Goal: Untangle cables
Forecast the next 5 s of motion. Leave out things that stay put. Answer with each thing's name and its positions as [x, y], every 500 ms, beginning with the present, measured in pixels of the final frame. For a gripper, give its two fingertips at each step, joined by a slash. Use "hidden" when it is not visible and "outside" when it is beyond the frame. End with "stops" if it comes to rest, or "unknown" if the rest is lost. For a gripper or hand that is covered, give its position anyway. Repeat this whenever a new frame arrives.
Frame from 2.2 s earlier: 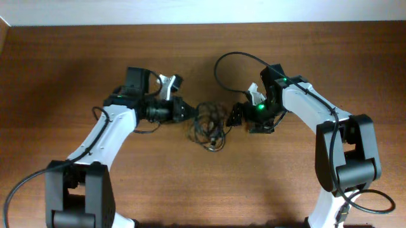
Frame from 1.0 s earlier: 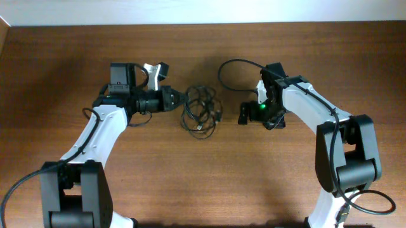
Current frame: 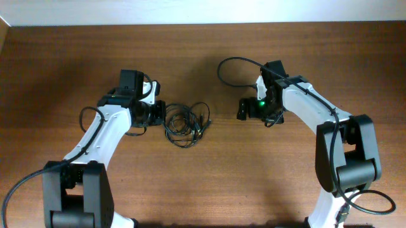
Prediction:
tangled black cables: [187, 125] [187, 125] [166, 114] [178, 116] [184, 120] stops
robot's left gripper: [162, 117]/[162, 117] [162, 117]/[162, 117] [155, 100]/[155, 100] [171, 108]/[171, 108] [173, 107]/[173, 107] [180, 118]/[182, 118] [178, 118]/[180, 118] stops
robot's right gripper: [238, 117]/[263, 120] [238, 117]/[263, 120] [224, 111]/[237, 119] [226, 117]/[242, 125] [225, 117]/[239, 125] [226, 118]/[241, 126] [203, 123]/[209, 125] [191, 117]/[200, 123] [201, 118]/[202, 118] [213, 108]/[214, 108] [211, 104]/[220, 105]

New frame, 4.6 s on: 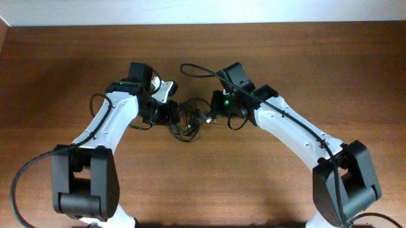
tangled black cables: [188, 120] [187, 120] [188, 120] [189, 120] [190, 121] [190, 121] [190, 124] [190, 123] [192, 123] [195, 124] [196, 124]
robot's left gripper: [178, 119]/[178, 119] [177, 119]/[177, 119] [177, 119]/[177, 119] [179, 121]/[179, 121] [181, 119]/[190, 118] [184, 117]/[186, 117] [184, 116]/[187, 116] [174, 117]/[191, 116] [194, 125]/[201, 126] [178, 117]/[202, 121] [135, 112]/[159, 102]
robot's right gripper: [215, 106]/[218, 107] [210, 105]/[219, 107] [215, 98]/[215, 98] [202, 112]/[202, 112] [202, 113]/[202, 113] [205, 110]/[205, 110] [198, 126]/[199, 126] [200, 118]/[212, 123] [223, 120]/[234, 126] [211, 109]/[218, 116] [188, 114]/[205, 123]

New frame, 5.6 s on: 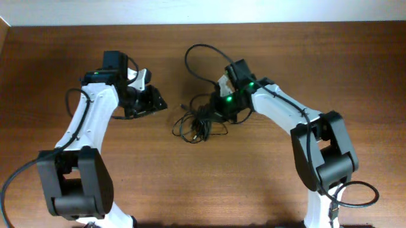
tangled black cables: [199, 124] [202, 124] [198, 119] [193, 115] [192, 115] [193, 115] [193, 117] [196, 112] [200, 109] [203, 110] [204, 111]
robot's left gripper: [153, 110]/[165, 106] [174, 121]/[194, 118] [183, 129]/[183, 129] [160, 122]/[160, 122] [158, 121]/[158, 121] [159, 121]/[159, 121] [166, 122]/[166, 122] [164, 122]/[164, 122] [158, 122]/[160, 122] [137, 128]/[162, 122] [150, 102]/[159, 100]
robot's right gripper: [201, 118]/[201, 118] [208, 119]/[209, 119] [220, 115]/[220, 115] [243, 122]/[249, 125] [223, 111]/[234, 112] [202, 111]/[211, 112] [197, 124]/[198, 124] [231, 105]/[231, 105] [278, 113]/[278, 113] [292, 122]/[292, 122] [268, 117]/[294, 122]

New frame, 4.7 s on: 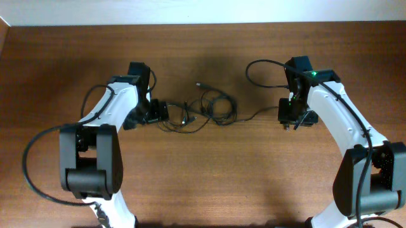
robot's left gripper: [136, 126]/[163, 119] [172, 104]/[172, 104] [199, 116]/[213, 114] [199, 113]/[211, 112] [206, 110]/[206, 110] [157, 107]/[160, 106] [133, 113]/[161, 104] stops
robot's right gripper: [284, 122]/[299, 123] [260, 114]/[281, 119] [264, 116]/[271, 117] [264, 116]/[271, 118] [264, 127]/[269, 129] [231, 122]/[242, 120] [207, 115]/[217, 107] [207, 117]/[215, 110] [206, 123]/[206, 123] [202, 123]/[202, 123] [217, 128]/[218, 128]

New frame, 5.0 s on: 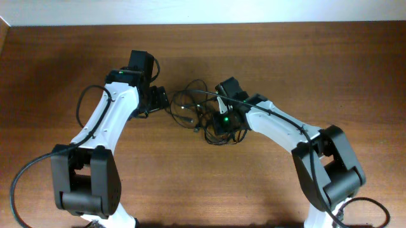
tangled black cables: [206, 117] [207, 117] [207, 117] [207, 116] [207, 114] [207, 113] [209, 113] stops
robot's right gripper: [217, 128]/[218, 128] [207, 129]/[219, 126] [213, 136]/[220, 131] [219, 128]/[219, 128] [218, 118]/[222, 117] [228, 133]/[242, 128] [232, 130]/[248, 124] [248, 112]/[248, 112] [259, 105]/[259, 105] [262, 138]/[263, 138] [249, 90]/[250, 90]

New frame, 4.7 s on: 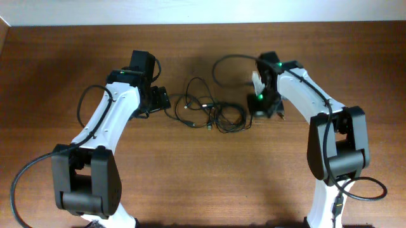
tangled black cables: [211, 111] [211, 112] [212, 113] [213, 115] [211, 117] [209, 119] stops
robot's right gripper: [253, 112]/[254, 112] [253, 100]/[254, 99] [264, 134]/[265, 134] [249, 121]/[250, 121] [219, 121]/[225, 118] [223, 130]/[224, 129] [208, 139]/[208, 139] [206, 129]/[212, 127] [209, 136]/[216, 133] [205, 132]/[206, 132] [200, 124]/[207, 122]

